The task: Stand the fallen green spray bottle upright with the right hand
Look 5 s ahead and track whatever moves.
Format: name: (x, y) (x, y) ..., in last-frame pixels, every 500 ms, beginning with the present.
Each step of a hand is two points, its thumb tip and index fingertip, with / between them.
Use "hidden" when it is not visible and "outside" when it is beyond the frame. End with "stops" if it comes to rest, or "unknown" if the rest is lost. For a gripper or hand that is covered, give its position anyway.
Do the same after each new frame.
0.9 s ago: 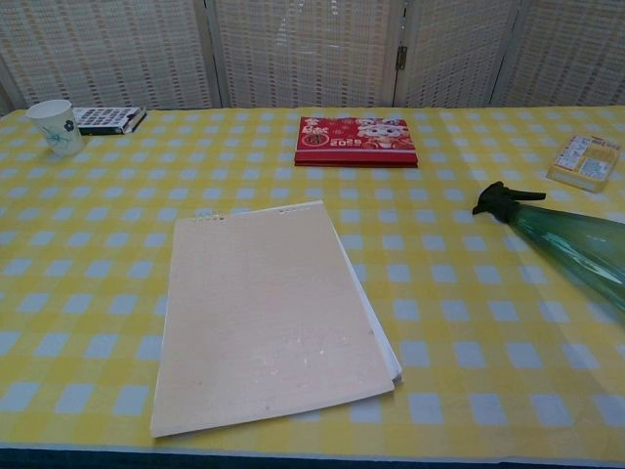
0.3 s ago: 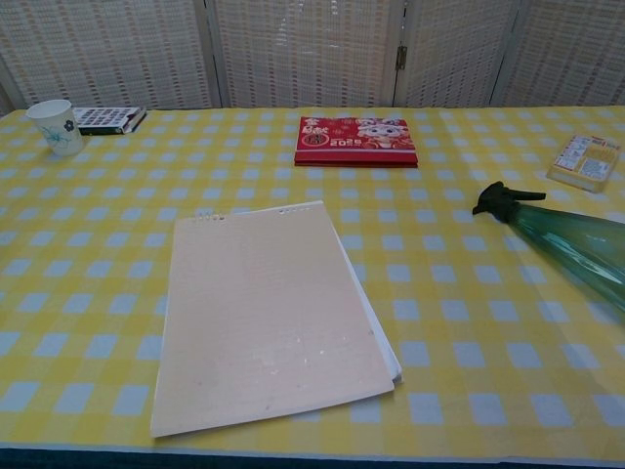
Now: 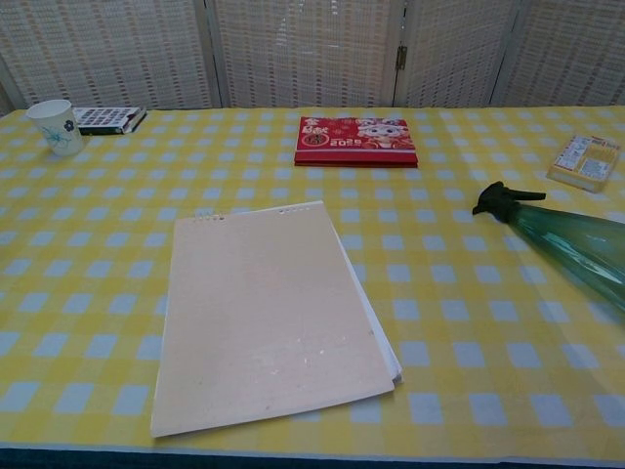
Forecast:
green spray bottle: (587, 250) (586, 246) (583, 234) (583, 222) (583, 224) (583, 225) (583, 225) (581, 228) (577, 213) (569, 159) (552, 125)
right robot hand: outside outside outside outside outside (619, 208)/(584, 140) (589, 248)/(554, 193) (578, 250)/(551, 206) (568, 235)/(549, 194) (539, 157)/(537, 133) (534, 109)/(533, 85)

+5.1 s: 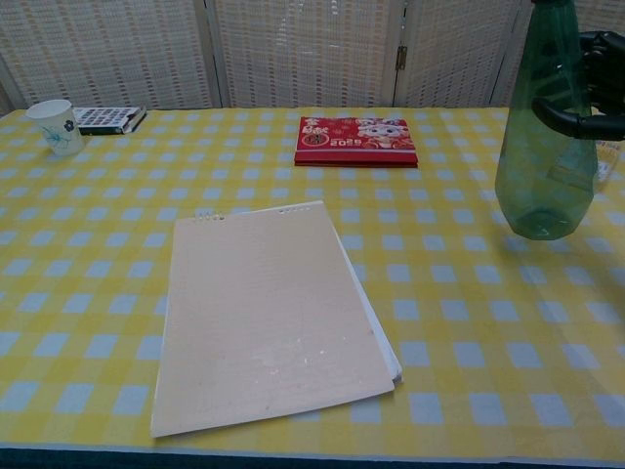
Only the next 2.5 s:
green spray bottle: (548, 119) (565, 161) (574, 170) (589, 181) (596, 183) (596, 183)
right robot hand: (534, 102)/(532, 76) (556, 147)/(553, 133) (570, 157)/(566, 137) (595, 168)/(587, 142) outside outside

